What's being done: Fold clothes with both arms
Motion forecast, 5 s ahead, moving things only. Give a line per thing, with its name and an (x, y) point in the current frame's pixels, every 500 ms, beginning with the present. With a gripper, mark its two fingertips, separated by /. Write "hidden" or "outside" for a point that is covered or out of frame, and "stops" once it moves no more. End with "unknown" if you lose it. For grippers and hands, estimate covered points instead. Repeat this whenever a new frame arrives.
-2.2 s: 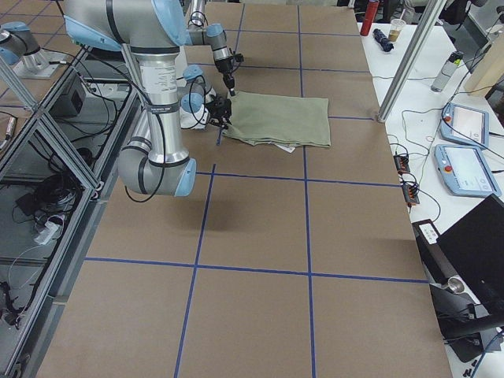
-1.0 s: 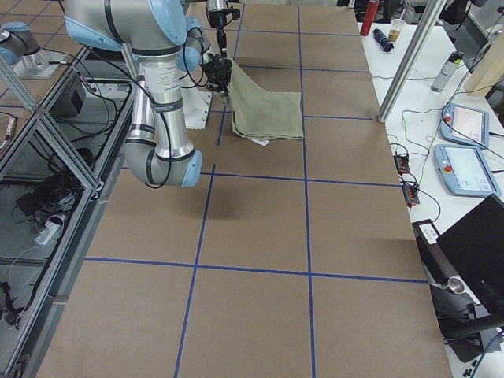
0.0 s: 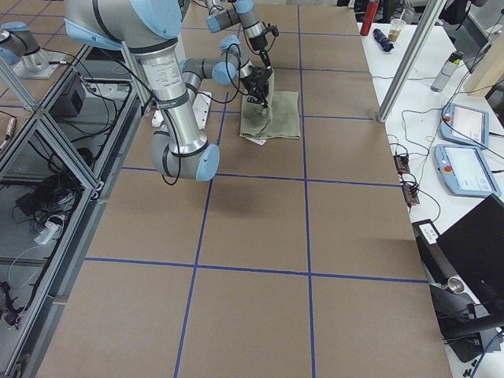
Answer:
olive green shirt: (269, 111) (271, 114) (272, 115) (272, 115) (273, 115) (278, 118) (282, 120) (286, 122) stops
robot's left gripper: (271, 74)/(271, 74) (282, 81)/(282, 81) (286, 86)/(286, 86) (287, 86)/(287, 87) (290, 73)/(289, 78) (290, 70)/(287, 77) (289, 70)/(287, 77) (289, 71)/(287, 77) (285, 74)/(284, 81) (282, 85)/(280, 92) (281, 85)/(279, 90)
robot's right gripper: (267, 107)/(266, 107) (280, 112)/(279, 113) (285, 117)/(284, 118) (285, 118)/(284, 119) (281, 104)/(275, 115) (271, 113)/(265, 124) (286, 125)/(281, 136) (311, 135)/(306, 145) (317, 122)/(313, 134) (312, 113)/(309, 126) (308, 123)/(303, 132)

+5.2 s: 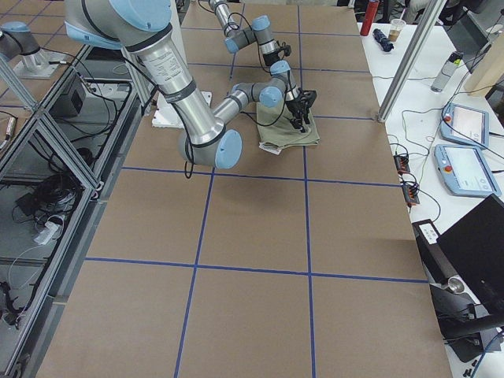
robot's left gripper: (281, 84)/(279, 90) (281, 84)/(279, 89) (282, 84)/(279, 89) (281, 84)/(279, 89) (281, 84)/(279, 89) (282, 85)/(280, 92) (286, 92)/(285, 100) (294, 93)/(294, 103) (310, 88)/(311, 97) (314, 81)/(315, 90) (303, 49)/(301, 59)
robot's right gripper: (307, 126)/(303, 134) (309, 126)/(305, 132) (306, 128)/(306, 128) (309, 130)/(309, 130) (312, 134)/(312, 135) (314, 122)/(311, 130) (312, 112)/(310, 125) (311, 112)/(310, 125) (309, 113)/(308, 126) (308, 114)/(307, 127) (313, 121)/(316, 135)

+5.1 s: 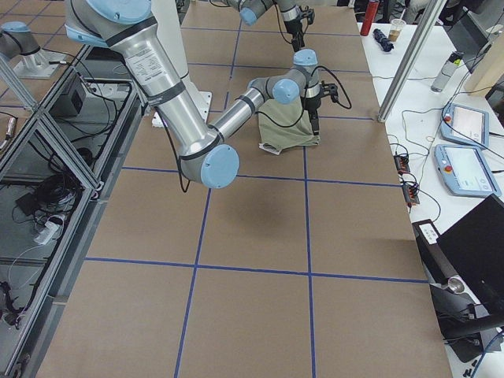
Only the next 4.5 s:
robot's left gripper: (302, 43)/(300, 53) (311, 8)/(304, 18) outside outside/(291, 1) outside/(280, 3) outside/(280, 2) stops
robot's right gripper: (314, 124)/(317, 137) (319, 148)/(327, 164) (299, 199)/(308, 222) (271, 234)/(277, 260) (266, 238)/(271, 264) (265, 239)/(271, 265) (266, 238)/(271, 264) (267, 238)/(273, 265) stops

